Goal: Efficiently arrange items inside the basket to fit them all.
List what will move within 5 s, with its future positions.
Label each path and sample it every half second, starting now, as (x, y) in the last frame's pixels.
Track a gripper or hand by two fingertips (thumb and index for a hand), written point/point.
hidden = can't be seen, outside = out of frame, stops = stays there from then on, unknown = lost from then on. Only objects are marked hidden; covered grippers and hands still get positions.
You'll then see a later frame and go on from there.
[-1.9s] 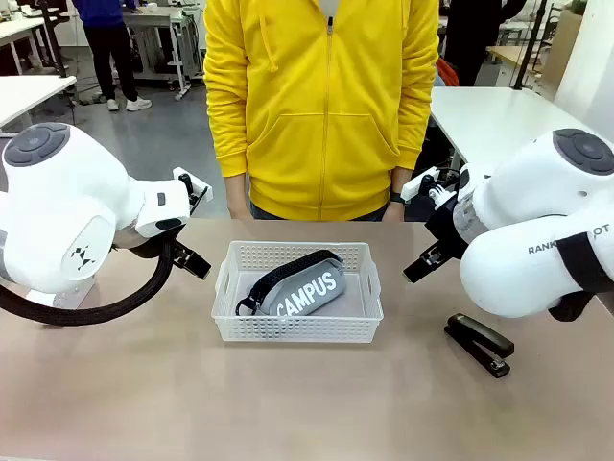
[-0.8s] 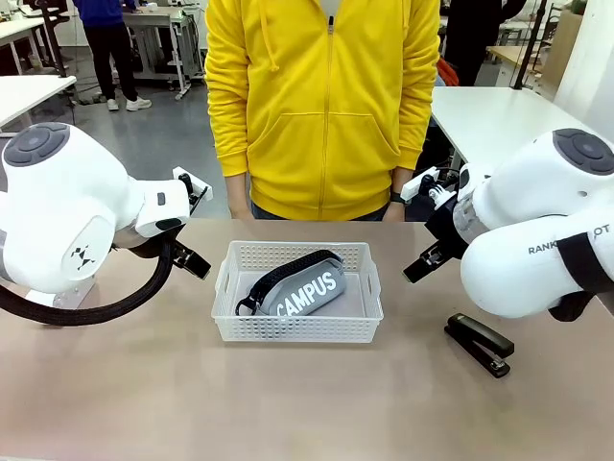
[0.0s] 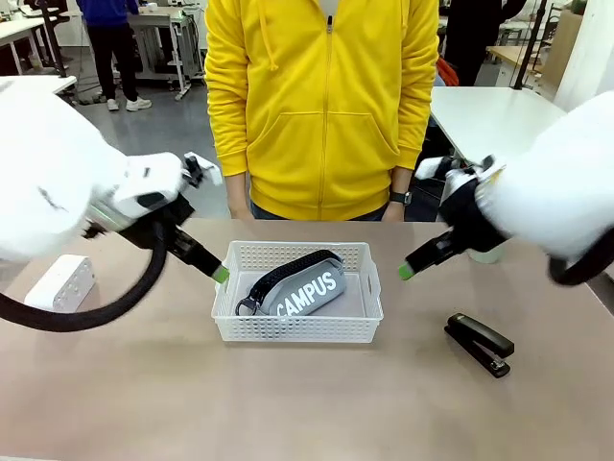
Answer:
gray CAMPUS pencil case: (298, 286) (298, 286) (298, 286) (298, 286) (309, 258) (328, 271) (347, 284) stops
hand on the left: (253, 229)/(245, 242) (256, 225)/(247, 239) (273, 187)/(275, 206) (295, 270)/(245, 293) (312, 227)/(282, 252) (301, 215)/(286, 235) (290, 204)/(290, 219) (248, 217)/(242, 233) (216, 225)/(208, 240) (219, 225)/(212, 240) (230, 223)/(222, 239)
hand on the right: (382, 227)/(389, 242) (376, 224)/(384, 239) (350, 181)/(349, 194) (316, 245)/(323, 268) (316, 212)/(327, 234) (331, 201)/(340, 217) (346, 190)/(352, 199) (352, 215)/(359, 228) (351, 225)/(360, 240) (353, 225)/(361, 240) (358, 225)/(365, 240)
robot's left gripper: (223, 277)/(197, 257) (114, 197)/(119, 197) outside outside outside outside outside (16, 262)/outside (34, 255)/outside (37, 254)/outside (56, 279)/(8, 281)
robot's right gripper: (434, 263)/(402, 274) (538, 220)/(534, 189) outside outside stops

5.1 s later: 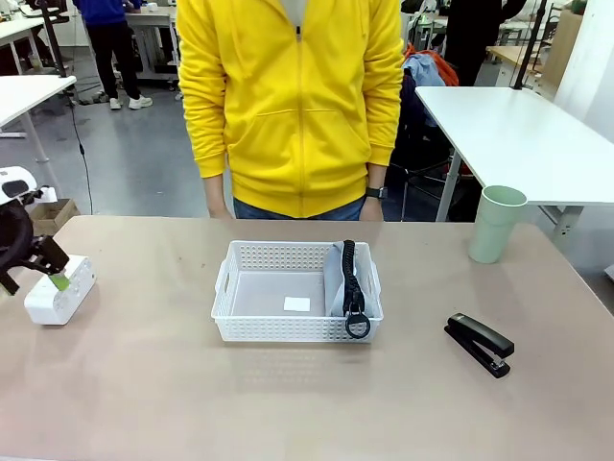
white power strip: (60, 289) (60, 289) (60, 289) (58, 289) (55, 284) (45, 266) hidden hidden (55, 201) (153, 228) (237, 257)
hand on the left: (233, 223)/(224, 238) (270, 223)/(261, 238) (277, 226)/(268, 241) (266, 225)/(256, 240) stops
hand on the right: (360, 225)/(366, 240) (384, 225)/(390, 240) (399, 228)/(406, 243) (378, 226)/(385, 241) stops
robot's left gripper: (60, 285)/(13, 289) (77, 291)/(34, 296) (81, 296)/(38, 302) (70, 304)/(59, 305) (75, 299)/(52, 302) (67, 279)/(43, 283) outside outside (36, 212)/(19, 217) (210, 244)/(195, 241) (260, 287)/(247, 278)

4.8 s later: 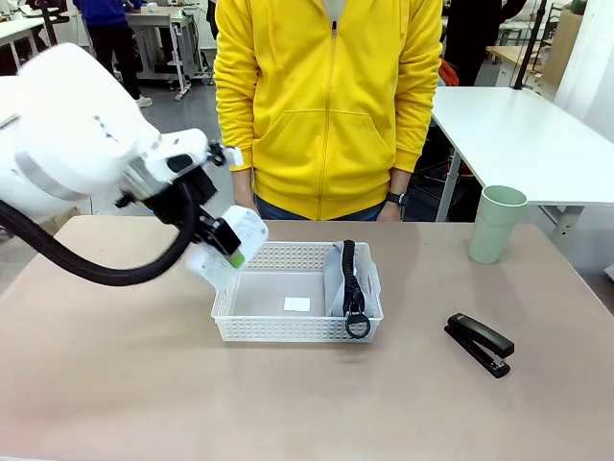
white power strip: (227, 249) (251, 269) (266, 283) (268, 287) (268, 292) (269, 293) (269, 293) (277, 292) (304, 292) (318, 292) (318, 292)
hand on the left: (261, 225)/(252, 240) (261, 225)/(252, 240) (261, 225)/(252, 240) (261, 225)/(252, 240) (261, 226)/(252, 241) (258, 225)/(249, 240) (255, 227)/(252, 247) (267, 252)/(253, 281) (291, 266)/(281, 305) (279, 216)/(276, 239) (257, 191)/(252, 203)
hand on the right: (377, 226)/(384, 241) (376, 226)/(383, 241) (376, 226)/(383, 241) (377, 226)/(384, 241) (378, 227)/(385, 242) (376, 225)/(383, 240) (324, 206)/(323, 225) (287, 216)/(290, 246) (287, 232)/(300, 262) (320, 198)/(321, 219) (343, 184)/(337, 200)
robot's left gripper: (241, 264)/(227, 258) (277, 294)/(264, 285) (275, 304)/(264, 294) (277, 306)/(258, 287) (277, 305)/(258, 286) (275, 243)/(251, 237) (109, 144)/(120, 174) outside/(2, 231) outside/(1, 235) outside outside

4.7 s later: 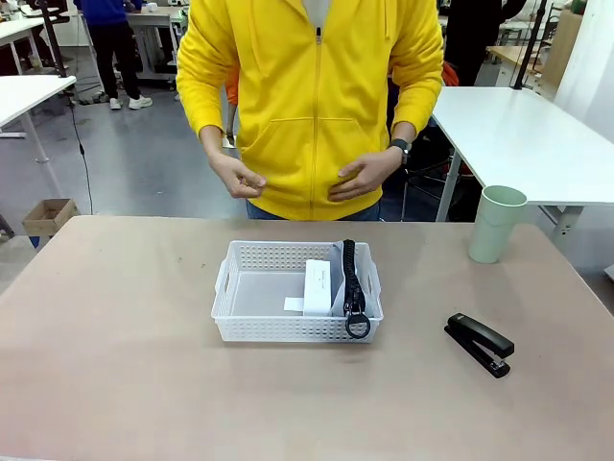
hand on the left: (264, 182)/(260, 194) (253, 196)/(247, 209) (241, 210)/(234, 224) (230, 224)/(222, 239) (237, 223)/(228, 239) (257, 224)/(248, 239) (265, 224)/(256, 239) stops
hand on the right: (340, 174)/(330, 190) (345, 191)/(341, 207) (350, 208)/(352, 224) (355, 226)/(363, 241) (360, 226)/(368, 241) (375, 226)/(383, 241) (384, 226)/(390, 241) stops
robot's right gripper: outside outside outside (542, 296)/(494, 287) (513, 327)/(460, 328) (521, 317)/(466, 315) (519, 321)/(464, 319) (501, 319)/(460, 335) (500, 313)/(465, 336) (498, 324)/(464, 345) (502, 347)/(468, 368)

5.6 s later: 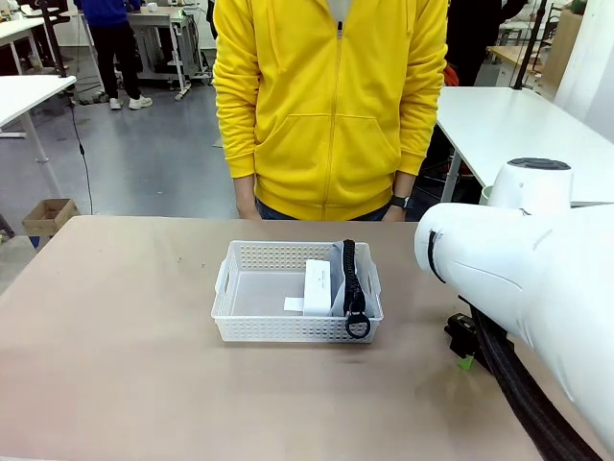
black stapler: (480, 344) (478, 344) (478, 344) (485, 328) (506, 279) (500, 283) (435, 257) (339, 231) (279, 256) (262, 282) (261, 288)
robot's right gripper: (497, 347)/(465, 365) (490, 349)/(468, 362) (484, 351)/(471, 358) (489, 342)/(475, 349) (510, 281)/(492, 284) (505, 293)/(488, 297) (444, 259)/(430, 265) (343, 233)/(331, 240) (284, 259)/(273, 269) (268, 285)/(259, 295) (270, 290)/(261, 301)

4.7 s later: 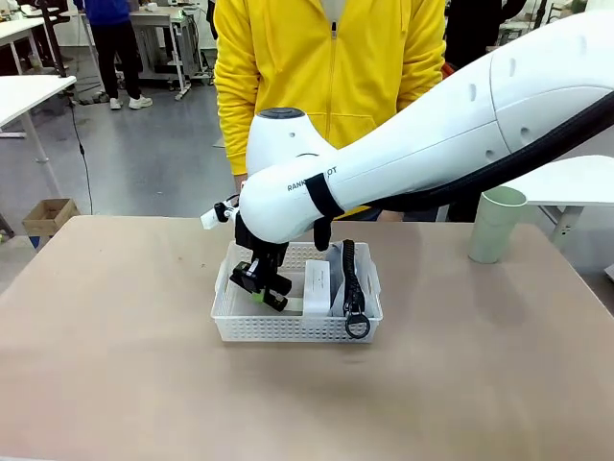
black stapler: (261, 286) (262, 289) (263, 292) (263, 293) (263, 293) (263, 293) (263, 293) (296, 297) stops
hand on the left: (262, 224)/(253, 239) (261, 224)/(253, 239) (261, 224)/(252, 239) (261, 224)/(252, 239) (263, 215)/(257, 229) (266, 202)/(266, 212) (263, 272)/(255, 291) (279, 269)/(286, 299) (273, 235)/(273, 254) (251, 226)/(245, 242) (231, 223)/(223, 238)
hand on the right: (377, 226)/(384, 241) (378, 226)/(385, 241) (379, 226)/(385, 241) (376, 224)/(383, 240) (358, 209)/(360, 223) (329, 183)/(324, 196) (276, 234)/(274, 280) (266, 241)/(278, 283) (300, 202)/(292, 236) (342, 218)/(344, 239) (355, 225)/(363, 240)
robot's right gripper: (267, 289)/(258, 299) (277, 285)/(259, 306) (276, 282)/(258, 304) (280, 264)/(259, 290) (356, 222)/(323, 239) (468, 261)/(427, 258) (523, 244)/(522, 206) (569, 264)/(593, 226) (559, 252)/(581, 211) stops

